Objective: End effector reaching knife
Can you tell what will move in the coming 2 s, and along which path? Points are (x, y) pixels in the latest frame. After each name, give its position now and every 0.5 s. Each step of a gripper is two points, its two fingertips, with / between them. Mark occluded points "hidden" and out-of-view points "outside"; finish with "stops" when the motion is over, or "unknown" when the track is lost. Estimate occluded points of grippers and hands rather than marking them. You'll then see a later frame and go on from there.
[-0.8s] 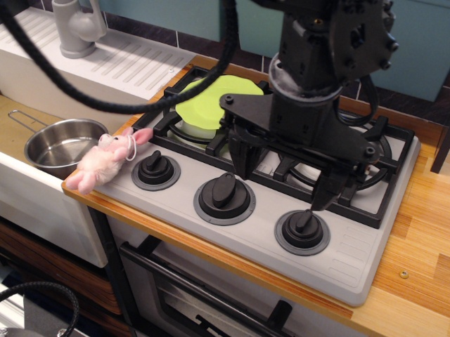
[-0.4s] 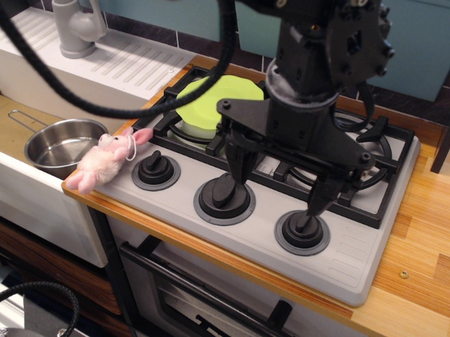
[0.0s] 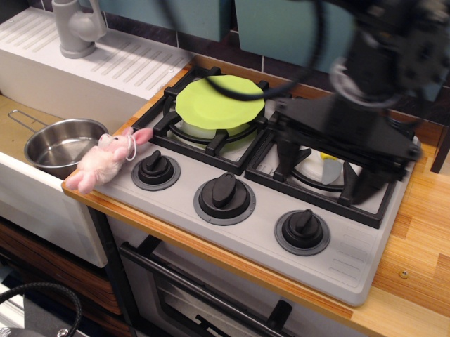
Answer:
black robot gripper: (285, 173)/(355, 204) (313, 154)/(377, 182) (315, 128)/(373, 154) (303, 111)/(360, 138) (290, 129)/(345, 154)

